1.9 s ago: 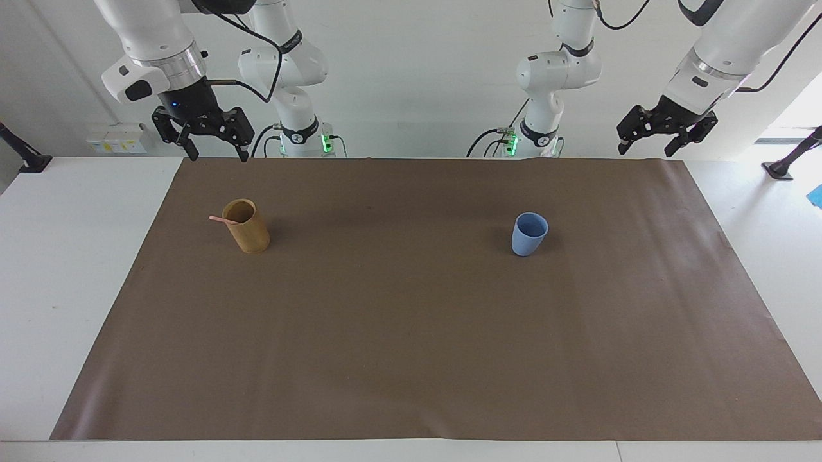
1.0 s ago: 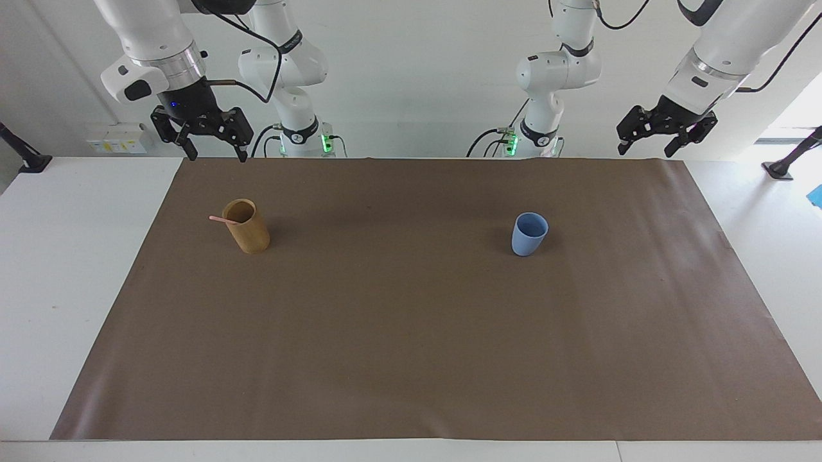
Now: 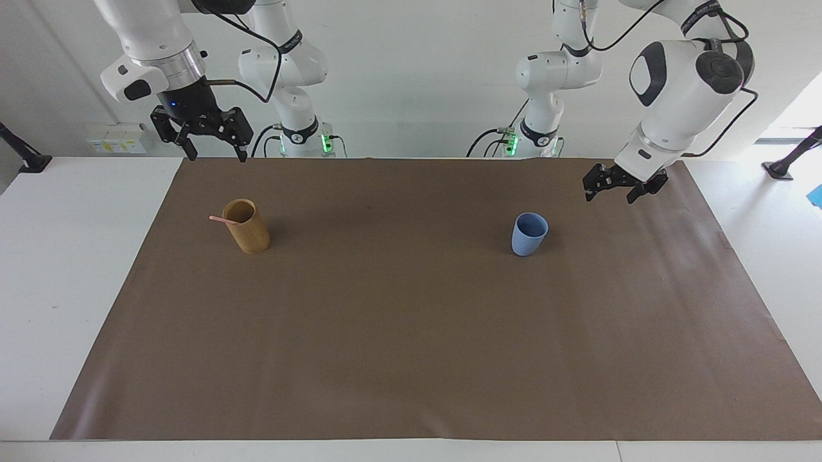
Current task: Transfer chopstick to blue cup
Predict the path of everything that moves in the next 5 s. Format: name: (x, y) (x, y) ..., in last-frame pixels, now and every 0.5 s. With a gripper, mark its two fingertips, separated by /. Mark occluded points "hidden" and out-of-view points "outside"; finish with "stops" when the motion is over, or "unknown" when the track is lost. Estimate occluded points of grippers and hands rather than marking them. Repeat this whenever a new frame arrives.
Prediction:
blue cup: (529, 235) (529, 235) (529, 235) (529, 235) (531, 237) (517, 238) (438, 232) (419, 237) stops
robot's left gripper: (589, 199)/(628, 200) (541, 222)/(575, 220) (530, 235)/(562, 232) (532, 236)/(559, 233) (543, 237)/(545, 237) (531, 237)/(533, 237) (449, 231)/(451, 231) (432, 236)/(433, 236) (426, 239)/(427, 239) (420, 242)/(434, 242) (432, 244)/(468, 242)
robot's right gripper: (196, 157)/(242, 158) (196, 157)/(242, 158) (196, 157)/(242, 158) (196, 157)/(242, 158) (190, 157)/(236, 159) (184, 173)/(230, 176) (180, 199)/(222, 203) (182, 218)/(221, 218) (203, 222)/(231, 221) (219, 224)/(223, 224) (203, 215)/(207, 215)

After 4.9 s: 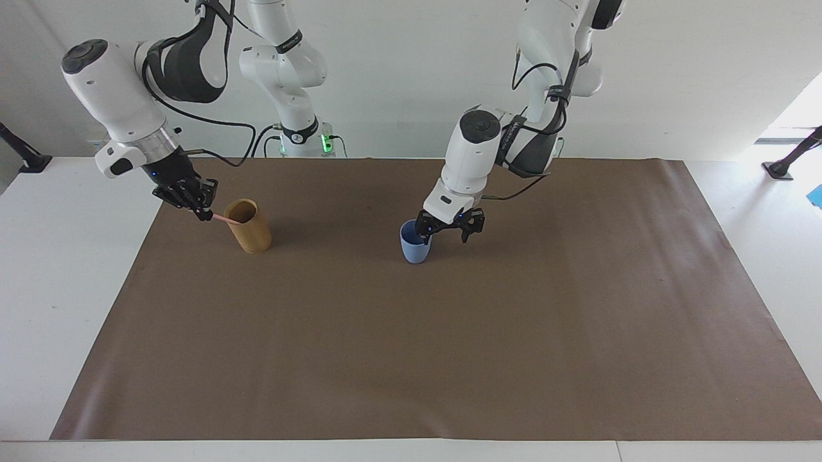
pink chopstick: (227, 219) (207, 212) (260, 205) (331, 198) (389, 201) (407, 222) (409, 237) stops
robot's left gripper: (426, 243)/(461, 241) (508, 238)/(546, 236) (585, 226)/(626, 229) (611, 183)/(657, 187) (628, 160)/(676, 163) (625, 160)/(672, 163) (621, 157)/(668, 160) stops
robot's right gripper: (205, 218)/(209, 217) (179, 201)/(183, 201) (233, 194)/(238, 195) (318, 184)/(322, 184) (390, 182)/(394, 182) (399, 211)/(403, 210) (391, 217)/(411, 214) (355, 220)/(396, 217) (280, 204)/(322, 209) (238, 196)/(281, 202) (211, 180)/(256, 186)

